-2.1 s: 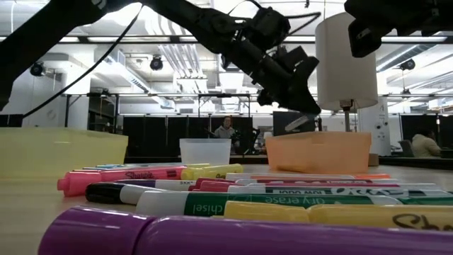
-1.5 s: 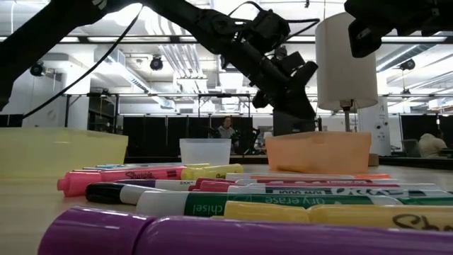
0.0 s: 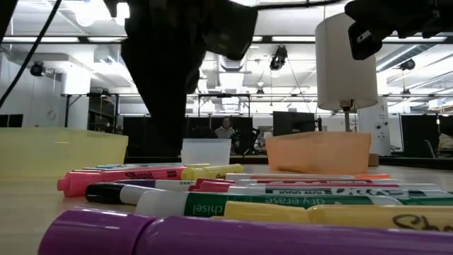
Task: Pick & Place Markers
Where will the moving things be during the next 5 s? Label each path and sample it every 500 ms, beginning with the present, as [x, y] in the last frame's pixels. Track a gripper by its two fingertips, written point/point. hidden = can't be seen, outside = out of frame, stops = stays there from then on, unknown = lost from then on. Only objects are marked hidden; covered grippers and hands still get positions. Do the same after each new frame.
grey marker with purple cap: [173, 186] [173, 186] [173, 186] [187, 172] [234, 116] [276, 86] [294, 84] [286, 102] [289, 107] [297, 118] hidden
robot's left gripper: [177, 137]/[177, 136] [179, 157]/[180, 156] [175, 186]/[175, 187] [197, 168]/[197, 169] [237, 103]/[238, 103] [280, 80]/[281, 80] [289, 82]/[291, 80] [282, 98]/[284, 97] [284, 96]/[286, 95] [294, 113]/[295, 112] [293, 118]/[297, 115]
robot's right gripper: [345, 9]/[345, 9] [345, 9]/[345, 9] [345, 9]/[345, 10] [345, 10]/[345, 10] [345, 10]/[345, 11] [345, 10]/[345, 11] [345, 10]/[345, 10] [344, 8]/[344, 8] [344, 8]/[344, 8] outside/[343, 0] [343, 1]/[343, 1]

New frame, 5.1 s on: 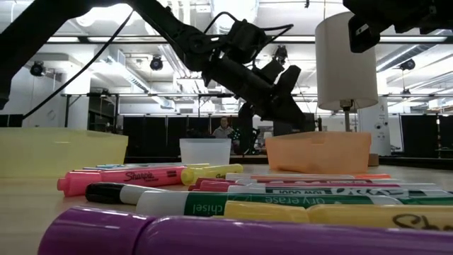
grey marker with black cap: [156, 196] [156, 196] [156, 196] [156, 196] [156, 196] [160, 195] [156, 193] [180, 152] [244, 69] [268, 52] [270, 51]
orange Expo marker: [308, 179] [308, 179] [308, 179] [308, 179] [308, 179] [308, 179] [308, 179] [306, 179] [302, 177] [297, 176] [293, 175]
robot's left gripper: [292, 118]/[298, 115] [288, 97]/[295, 91] [269, 66]/[272, 56] [212, 83]/[209, 71] [159, 137]/[148, 130] [149, 174]/[136, 177] [150, 188]/[141, 193] [176, 157]/[175, 157] [242, 59]/[243, 58] [263, 51]/[265, 50] [265, 48]/[267, 46]
robot's right gripper: [343, 1]/[343, 1] [344, 5]/[344, 5] [345, 10]/[345, 10] [344, 9]/[344, 9] [344, 10]/[344, 10] [344, 9]/[344, 9] [344, 9]/[344, 9] [344, 9]/[344, 9] [342, 23]/[342, 23] [316, 31]/[305, 47] [293, 39]/[283, 55]

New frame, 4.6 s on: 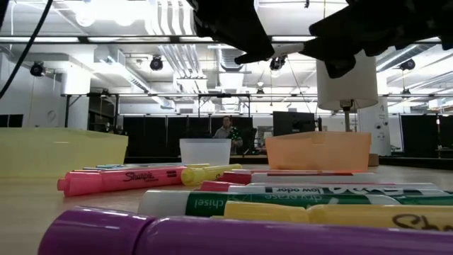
grey marker with black cap: [270, 52] [270, 51] [270, 50] [277, 69] [304, 109] [312, 121] hidden hidden hidden hidden hidden
orange Expo marker: [296, 176] [292, 174] [288, 173] [285, 171] [284, 171] [286, 172] [287, 173] [288, 173] [288, 172] [287, 172] [288, 169]
robot's left gripper: [264, 51]/[265, 49] [265, 48]/[267, 46] [265, 48]/[267, 46] [262, 50]/[270, 43] [260, 51]/[270, 43] [260, 51]/[270, 43] [260, 51]/[270, 43] [262, 58]/[272, 51] [263, 123]/[271, 122] [259, 176]/[266, 180] [266, 169]/[268, 170]
robot's right gripper: [309, 32]/[298, 48] [290, 36]/[281, 51] [287, 44]/[285, 47] [291, 67]/[290, 68] [312, 109]/[313, 109] [322, 116]/[323, 116] [319, 116]/[325, 116] [317, 114]/[324, 114] stops

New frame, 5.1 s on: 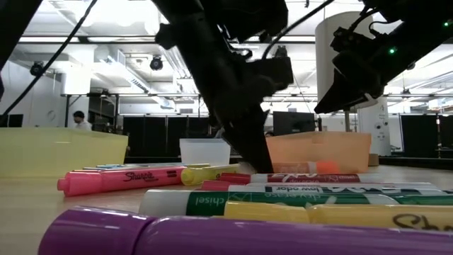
orange Expo marker: [289, 168] [229, 98] [128, 74] [61, 106] [48, 136] hidden hidden hidden hidden hidden hidden
red Expo marker: [299, 181] [299, 181] [299, 181] [299, 181] [299, 181] [299, 181] [299, 181] [299, 181] [298, 180] [297, 180] [264, 141]
robot's left gripper: [265, 164]/[267, 165] [211, 96]/[212, 96] [115, 61]/[116, 62] [41, 108]/[44, 109] [38, 130]/[42, 132] [60, 114]/[67, 114] [175, 24]/[179, 8] [254, 23]/[259, 3] [285, 120]/[293, 111] [272, 182]/[277, 184] [272, 172]/[273, 173]

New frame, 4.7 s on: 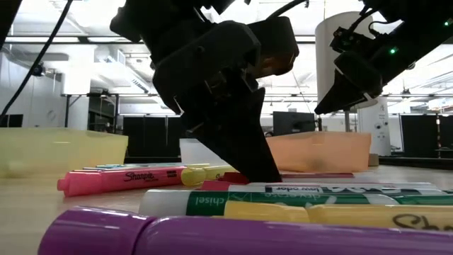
red Expo marker: [297, 179] [242, 115] [188, 52] [146, 36] [101, 78] [50, 136] hidden hidden hidden hidden hidden
robot's left gripper: [273, 183]/[277, 184] [237, 129]/[238, 129] [173, 37]/[175, 35] [146, 29]/[147, 27] [93, 70]/[94, 71] [50, 132]/[52, 133] [65, 117]/[70, 118] [123, 64]/[129, 57] [217, 8]/outside [263, 102]/[268, 89] [266, 161]/[270, 154]

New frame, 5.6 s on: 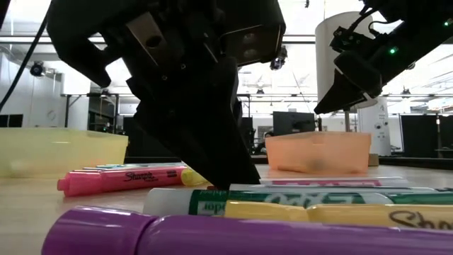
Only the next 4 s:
pink Expo marker: [309, 186] [242, 134] [169, 87] [99, 87] [62, 131] [65, 131] hidden hidden hidden
dark green Expo marker: [350, 195] [340, 189] [327, 185] [313, 181] [302, 177] [294, 174] [288, 172] [284, 170] [283, 169]
robot's left gripper: [255, 192]/[257, 193] [233, 162]/[233, 163] [138, 70]/[138, 71] [77, 74]/[81, 75] [50, 123]/[54, 125] [55, 122]/[61, 124] [97, 100]/[108, 100] [216, 12]/outside [228, 111]/[228, 85]

